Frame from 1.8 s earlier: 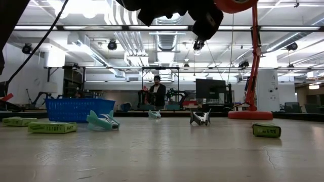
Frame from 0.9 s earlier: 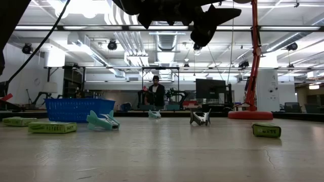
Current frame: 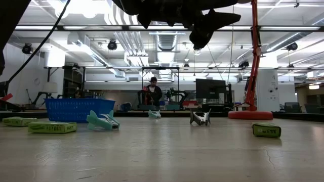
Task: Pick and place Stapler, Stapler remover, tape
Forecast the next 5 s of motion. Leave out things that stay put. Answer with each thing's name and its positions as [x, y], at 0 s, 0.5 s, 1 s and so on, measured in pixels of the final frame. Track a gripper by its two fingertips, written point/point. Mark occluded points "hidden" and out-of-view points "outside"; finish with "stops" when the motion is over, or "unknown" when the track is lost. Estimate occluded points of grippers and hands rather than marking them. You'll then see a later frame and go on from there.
teal staple remover: [103, 121] [103, 121] [103, 121] [103, 121] [103, 121] [103, 121] [103, 121] [114, 117] [123, 104] [107, 92] [97, 94]
robot's left gripper: [238, 19]/[236, 3] [220, 48]/[217, 30] [218, 48]/[214, 25] [203, 30]/[198, 7] [168, 64]/[166, 48] [124, 101]/[118, 99] [115, 113]/[109, 112] [115, 120]/[112, 120] [126, 106]/[124, 105] [106, 82]/[104, 83] [91, 77]/[90, 80]
robot's right gripper: outside outside [279, 10]/[276, 23] [255, 17]/[253, 27] [248, 50]/[249, 54] [238, 47]/[238, 50] [238, 48]/[238, 50] [236, 47]/[236, 49] stops

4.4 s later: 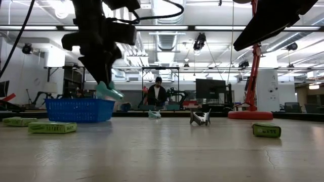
teal staple remover: [109, 92] [99, 93] [90, 95] [82, 97] hidden hidden hidden hidden hidden hidden hidden
robot's left gripper: [109, 89]/[107, 90] [96, 71]/[95, 73] [82, 88]/[81, 92] [89, 83]/[87, 91] [94, 79]/[92, 89] [138, 68]/[145, 73] [148, 76]/[147, 83] [155, 91]/[153, 97] [152, 101]/[148, 106] [152, 106]/[148, 110] [152, 107]/[149, 111]
robot's right gripper: [236, 46]/[236, 49] [236, 46]/[236, 49] [236, 47]/[236, 49] [236, 46]/[236, 49] [236, 47]/[236, 50] [236, 46]/[236, 49] [236, 47]/[236, 50] [236, 47]/[236, 50] [240, 53]/[239, 56] [240, 55]/[240, 57] [241, 56]/[240, 57]

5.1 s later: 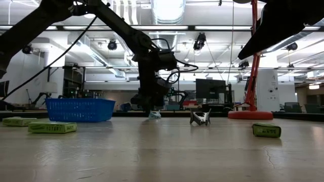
teal staple remover: [154, 115] [150, 106] [145, 98] [124, 81] [95, 86] hidden hidden hidden hidden hidden hidden
robot's left gripper: [152, 107]/[148, 111] [149, 111]/[149, 111] [141, 103]/[141, 103] [126, 70]/[126, 70] [84, 78]/[84, 78] [82, 93]/[81, 93] [130, 82]/[133, 80] [168, 75]/[165, 75] [185, 94]/[182, 98] [189, 109]/[184, 115] [194, 109]/[190, 115]
robot's right gripper: [241, 56]/[240, 57] [241, 56]/[240, 57] [241, 56]/[240, 57] [241, 56]/[240, 57] [242, 56]/[240, 57] [240, 56]/[239, 57] [241, 56]/[239, 57] [247, 61]/[244, 61] [246, 61]/[243, 61] [249, 65]/[245, 65] [248, 65]/[245, 64]

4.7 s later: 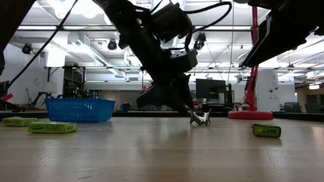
black and silver staple remover: [200, 118] [198, 117] [196, 117] [150, 103] [103, 89] [85, 99] hidden hidden hidden hidden hidden
green staple box: [266, 130] [266, 130] [266, 130] [266, 130] [266, 130] [266, 130] [266, 130] [266, 130] [266, 130] [266, 130] [254, 118]
robot's left gripper: [191, 108]/[186, 115] [192, 112]/[189, 117] [190, 114]/[190, 114] [148, 91]/[148, 92] [99, 73]/[99, 73] [89, 92]/[89, 92] [117, 76]/[123, 75] [141, 51]/[147, 45] [141, 52]/[146, 45] [141, 53]/[147, 44] [143, 50]/[149, 39]
robot's right gripper: [248, 65]/[245, 64] [247, 64]/[244, 64] [246, 63]/[243, 63] [247, 65]/[244, 64] [246, 63]/[243, 64] [238, 52]/[237, 58] [252, 57]/[243, 73] [268, 105]/[255, 112] [273, 135]/[256, 129] [269, 136]/[255, 130] [267, 134]/[255, 128]

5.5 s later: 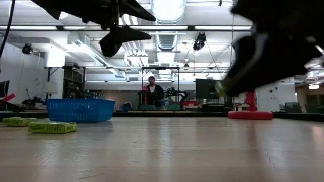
green staple box: [226, 88] [209, 73] [193, 58] [177, 43] [178, 49] [163, 45] [53, 33] hidden hidden hidden hidden
robot's left gripper: [151, 37]/[156, 20] [167, 44]/[172, 24] [174, 53]/[179, 32] [177, 52]/[182, 31] [179, 56]/[182, 46] [176, 53]/[177, 48] [59, 34]/[57, 25] outside outside outside [76, 45]/[67, 26]
robot's right gripper: [230, 95]/[222, 90] [186, 43]/[185, 37] [183, 48]/[183, 40] [178, 46]/[179, 39] [177, 46]/[178, 39] [185, 40]/[184, 31] [192, 51]/[191, 39] [192, 52]/[191, 40] [197, 57]/[195, 46] [200, 62]/[198, 58] [203, 26]/[203, 26]

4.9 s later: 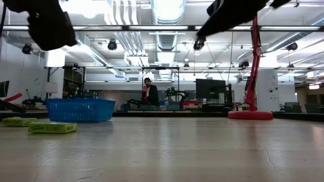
robot's left gripper: [72, 43]/[63, 21] [96, 53]/[91, 39] [99, 73]/[95, 64] [99, 74]/[94, 65] [99, 74]/[95, 65] [113, 68]/[111, 59] [111, 70]/[108, 61] [79, 90]/[72, 84] [68, 113]/[57, 112] [60, 131]/[44, 135] [67, 125]/[59, 126]
robot's right gripper: [199, 37]/[199, 37] [226, 8]/[226, 8] [268, 8]/[268, 8] [280, 24]/[280, 24] [270, 39]/[270, 39] stops

